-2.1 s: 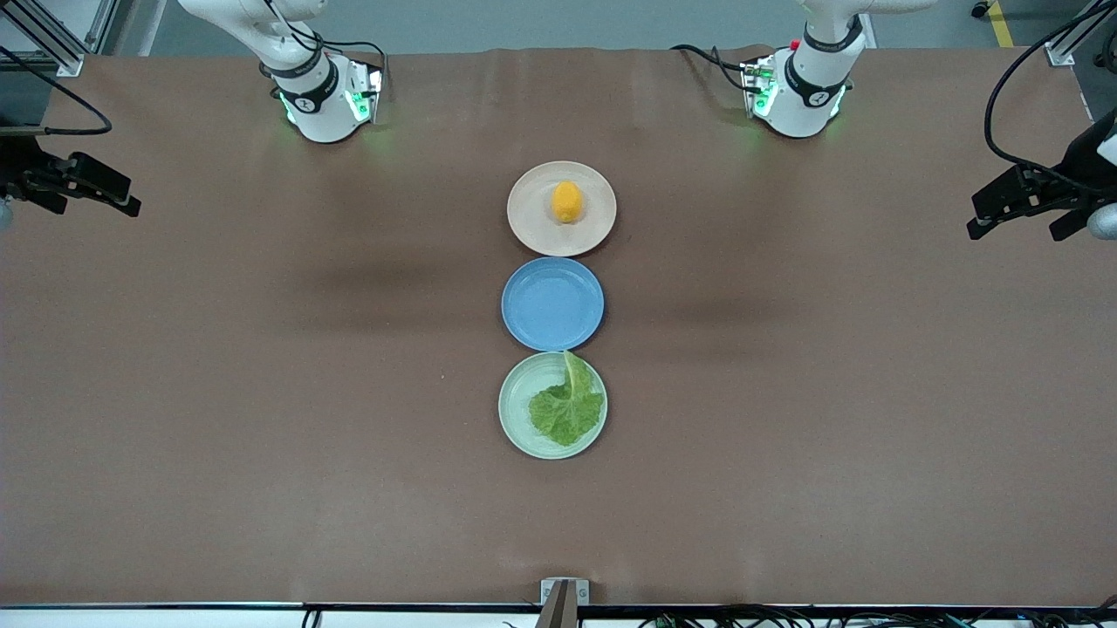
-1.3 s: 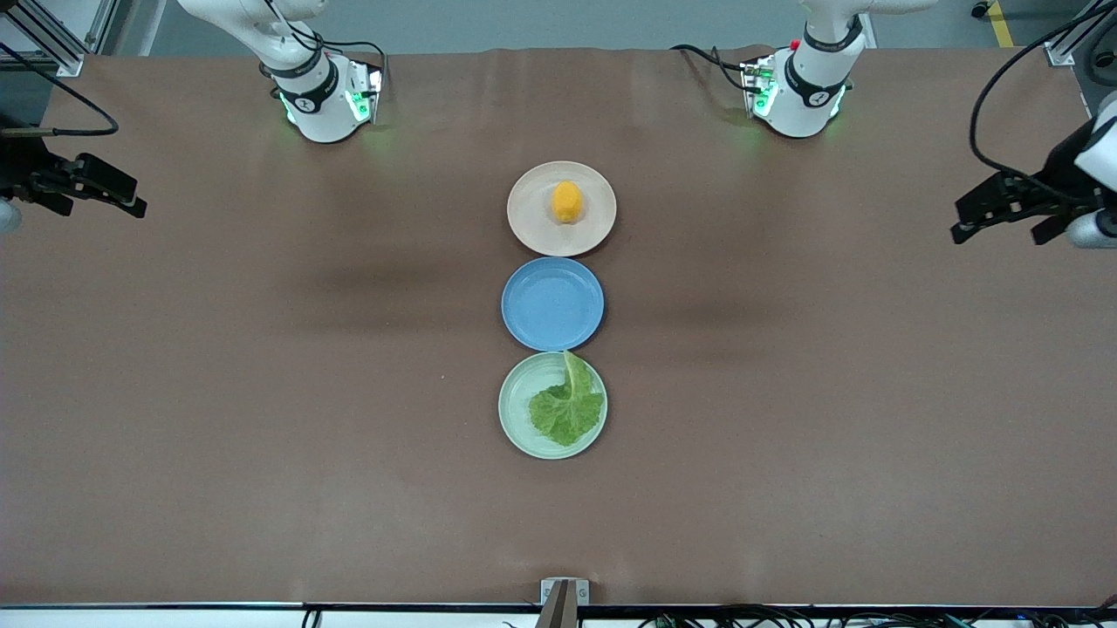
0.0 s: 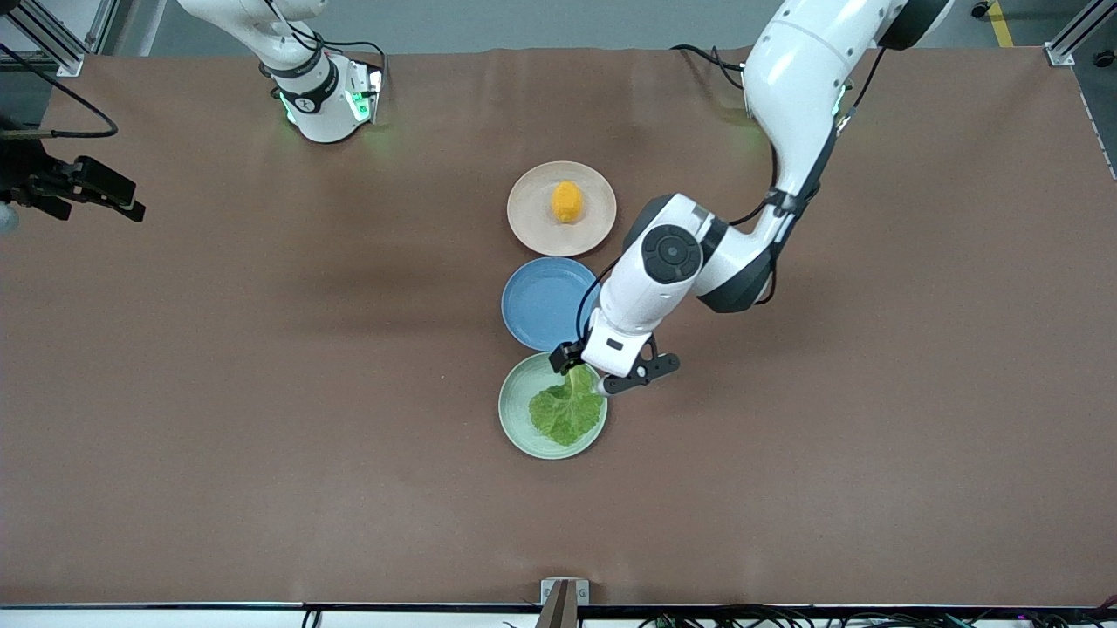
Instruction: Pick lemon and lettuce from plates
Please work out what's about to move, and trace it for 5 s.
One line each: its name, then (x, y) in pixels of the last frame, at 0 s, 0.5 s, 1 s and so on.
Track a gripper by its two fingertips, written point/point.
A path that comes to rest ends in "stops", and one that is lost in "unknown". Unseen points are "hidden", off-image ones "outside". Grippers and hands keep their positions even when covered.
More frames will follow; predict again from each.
green lettuce leaf: (567, 405) (567, 405) (567, 405) (567, 405) (561, 411) (560, 412) (557, 416) (622, 405) (705, 387) (773, 347) (794, 340)
robot's left gripper: (561, 370)/(606, 354) (553, 386)/(596, 374) (546, 386)/(589, 375) (545, 387)/(586, 377) (553, 388)/(576, 382) (561, 386)/(565, 385) (557, 389)/(559, 389) (579, 386)/(581, 385) (712, 351)/(714, 350) (788, 314)/(790, 314) (807, 314)/(809, 314)
robot's right gripper: (71, 214)/(139, 215) (71, 214)/(139, 215) (71, 214)/(139, 215) (70, 216)/(139, 214) (72, 218)/(140, 215) (152, 272)/(213, 267) (345, 215)/(405, 219) (485, 173)/(539, 181) (516, 173)/(564, 176) (527, 192)/(571, 199) (533, 197)/(575, 204)

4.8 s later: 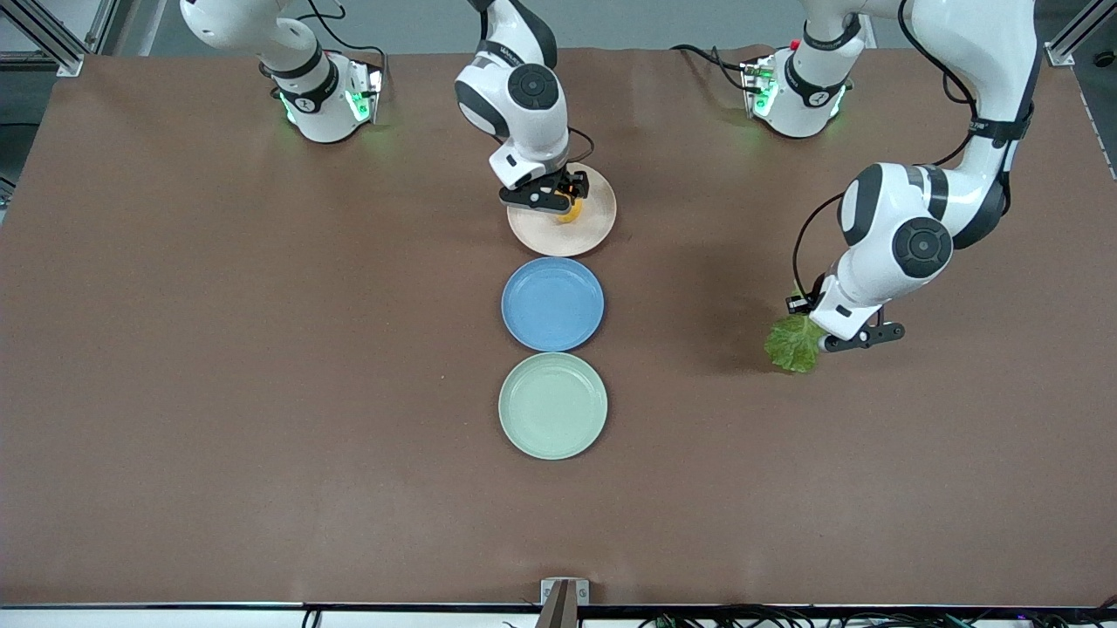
yellow lemon: (565, 201) (565, 201) (565, 201) (565, 201) (565, 212) hidden (361, 318) (334, 325) (318, 331) stops
robot's left gripper: (804, 311)/(806, 311) (804, 315)/(807, 314) (805, 313)/(840, 307) (845, 284)/(901, 277) (941, 241)/(1002, 237) (989, 232)/(1060, 230) (995, 240)/(1071, 238) (977, 233)/(1050, 231) stops
robot's right gripper: (528, 194)/(571, 201) (542, 197)/(584, 204) (546, 196)/(587, 202) (551, 202)/(583, 206) (552, 211)/(581, 215) (506, 232)/(539, 237) (400, 293)/(435, 295) (312, 330)/(346, 328) (297, 340)/(328, 336) (296, 339)/(332, 334) (265, 344)/(313, 335)

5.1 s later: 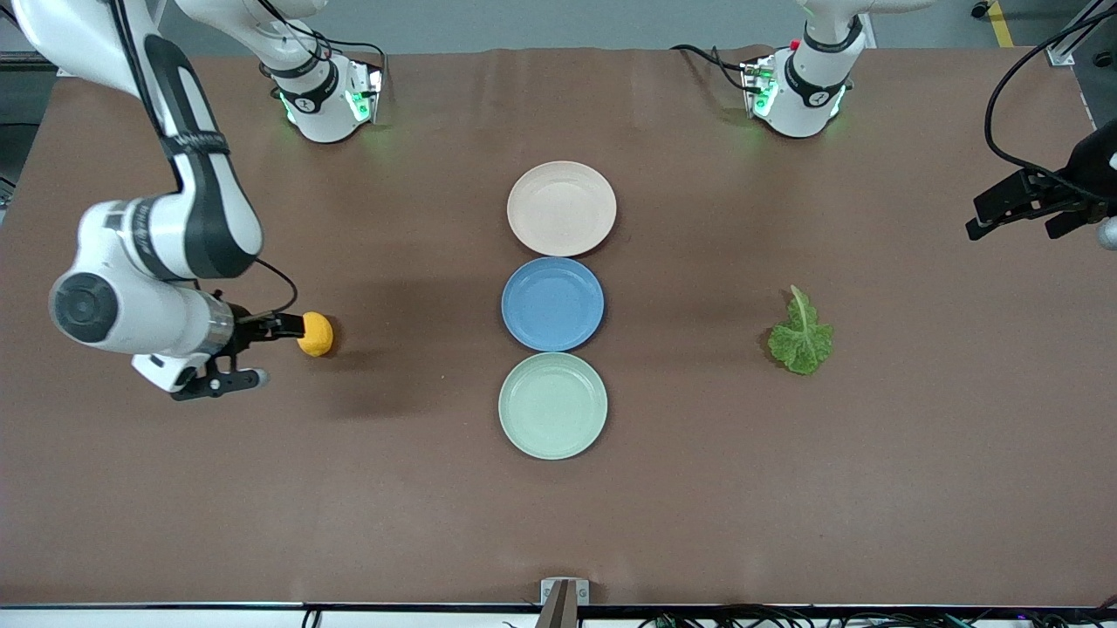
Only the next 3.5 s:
robot's right gripper: (248, 342)/(299, 332) (146, 303)/(205, 297) (78, 290)/(143, 289) (87, 276)/(151, 274) (88, 271)/(152, 275) (85, 252)/(151, 256) (73, 237)/(140, 239) (62, 214)/(130, 216)

